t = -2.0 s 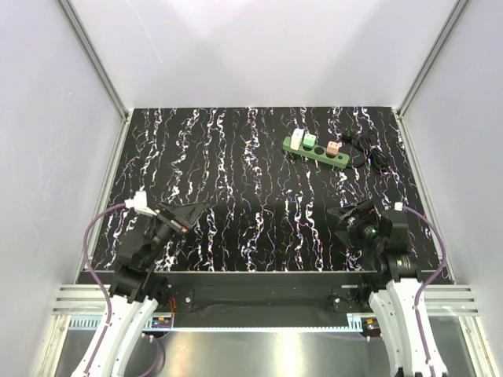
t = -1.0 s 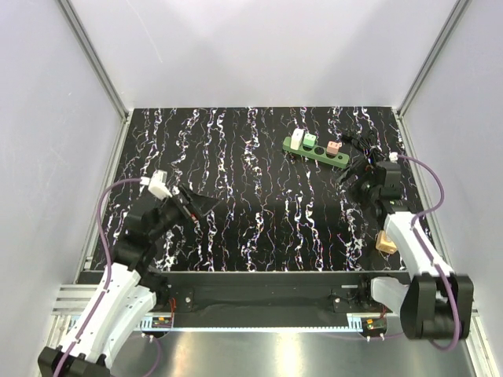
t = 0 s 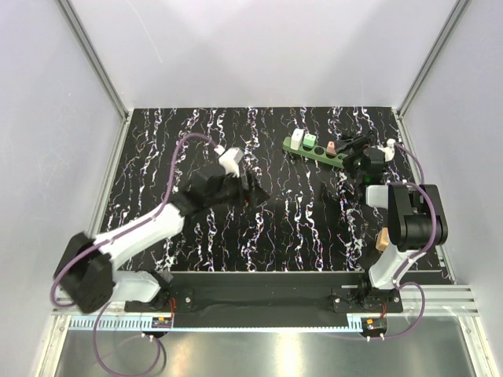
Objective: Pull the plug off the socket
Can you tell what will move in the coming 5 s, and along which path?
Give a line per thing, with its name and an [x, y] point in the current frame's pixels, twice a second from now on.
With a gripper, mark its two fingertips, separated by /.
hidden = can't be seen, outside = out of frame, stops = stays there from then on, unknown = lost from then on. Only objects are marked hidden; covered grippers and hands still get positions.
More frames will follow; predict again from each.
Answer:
green power strip: [316, 153] [316, 153] [316, 153] [316, 153] [316, 153] [316, 153] [316, 153] [316, 153] [316, 153] [320, 156] [330, 163]
mint green cube plug: [310, 141] [310, 141] [310, 141] [310, 141] [310, 141] [310, 141] [310, 141] [310, 141] [310, 141] [313, 144] [322, 153]
pink cube plug: [333, 148] [333, 148] [333, 148] [333, 148] [333, 148] [333, 148] [333, 148] [333, 148] [333, 148] [337, 151] [347, 159]
robot's left gripper: [252, 193]/[270, 196] [274, 131]/[294, 134] [279, 128]/[294, 132] [290, 137]/[303, 140] [294, 134]/[304, 136] [293, 135]/[306, 136] [294, 135]/[304, 136] [293, 138]/[304, 138] [292, 141]/[302, 141] [293, 143]/[301, 144] [305, 156]/[313, 158]
robot's right gripper: [337, 142]/[347, 159] [335, 128]/[348, 144] [333, 130]/[347, 143] [343, 136]/[354, 151] [347, 140]/[353, 156] [345, 140]/[351, 156] [345, 139]/[351, 155] [345, 140]/[351, 155] [345, 140]/[351, 155] [346, 138]/[353, 153] [343, 136]/[353, 149]

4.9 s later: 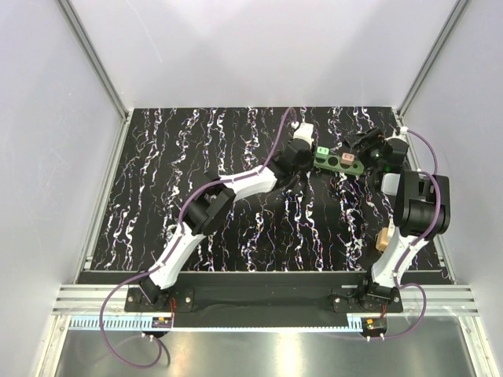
green power strip: [330, 163] [329, 163] [324, 166] [324, 166] [323, 166] [322, 166] stops
pink cube plug: [347, 159] [346, 159] [341, 162] stops
robot's right gripper: [346, 136]/[355, 149] [330, 128]/[347, 138] [326, 145]/[327, 145] [326, 155]/[326, 155] [323, 162]/[323, 162] [322, 158]/[322, 158] [322, 158]/[322, 158] [324, 149]/[326, 149] [323, 158]/[325, 159] [324, 163]/[327, 164] [324, 165]/[326, 166]

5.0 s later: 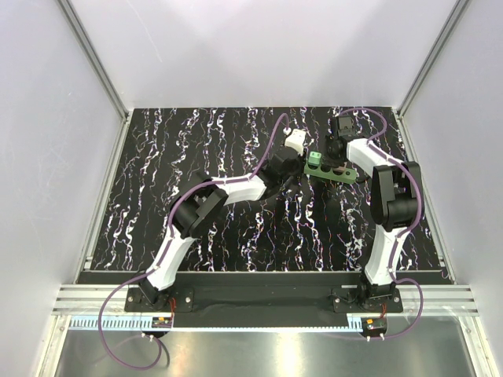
robot's left gripper: [298, 158]/[305, 160] [298, 158]/[305, 160] [298, 158]/[305, 160] [299, 157]/[306, 160] [299, 158]/[306, 160] [297, 159]/[304, 160] [296, 157]/[303, 158] [308, 111]/[308, 111] [297, 120]/[300, 121] [290, 137]/[304, 140] [290, 153]/[305, 157]

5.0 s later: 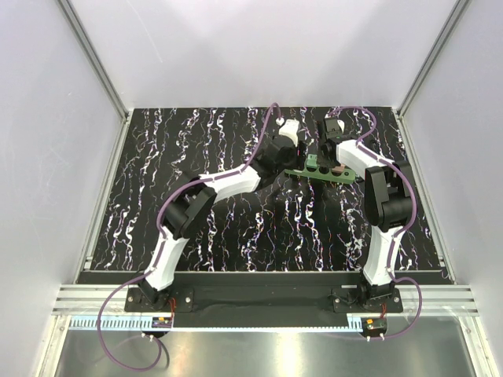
robot's left gripper: [290, 153]/[305, 156] [294, 157]/[307, 160] [297, 158]/[304, 160] [296, 159]/[304, 160] [295, 155]/[303, 155] [297, 151]/[305, 152] [295, 152]/[303, 154] [293, 144]/[301, 145] stops

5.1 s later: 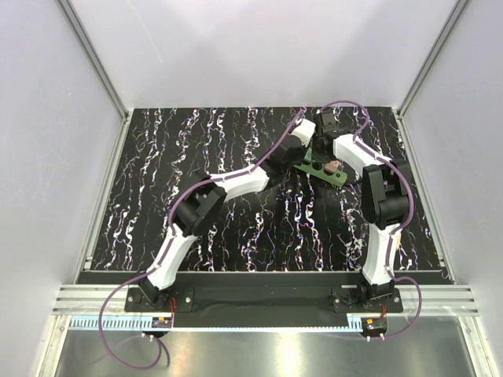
white plug adapter: hidden hidden [281, 104] [253, 131] [220, 179] hidden hidden hidden hidden hidden [134, 196]
robot's left gripper: [296, 143]/[304, 147] [290, 145]/[297, 147] [284, 96]/[292, 96] [240, 123]/[248, 122] [220, 186]/[227, 185] [180, 186]/[189, 185] [156, 175]/[164, 176] [136, 184]/[143, 186] [126, 188]/[133, 189] [121, 179]/[143, 178] [177, 145]/[201, 141]
robot's right gripper: [317, 164]/[318, 164] [316, 166]/[317, 166] [315, 167]/[316, 167] [314, 167]/[318, 167] [314, 167]/[320, 167] [309, 168]/[323, 169] [307, 173]/[322, 174] [309, 181]/[326, 183] [307, 181]/[325, 182] [307, 181]/[325, 183] [308, 177]/[327, 180]

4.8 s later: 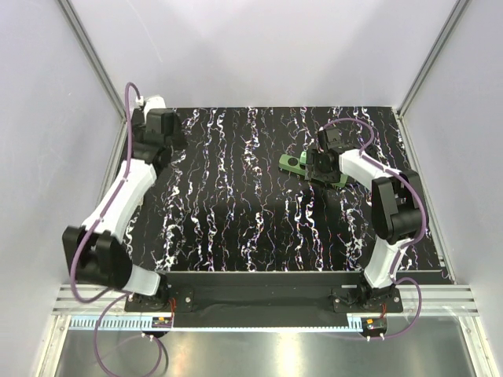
robot's left gripper: [152, 147]/[177, 141] [228, 148]/[248, 149] [278, 146]/[297, 153] [295, 149]/[314, 157] [299, 150]/[318, 159] [298, 155]/[317, 162] [300, 155]/[318, 161] [302, 157]/[311, 160] [298, 159]/[307, 161] [300, 158]/[309, 159] [304, 157]/[313, 159]
robot's right gripper: [307, 180]/[326, 182] [313, 170]/[330, 173] [332, 156]/[340, 158] [353, 177]/[353, 177] [346, 176]/[346, 176] [345, 179]/[345, 179] [345, 177]/[345, 177] [345, 177]/[345, 177] [342, 175]/[342, 175] [341, 173]/[341, 173] [340, 171]/[340, 171]

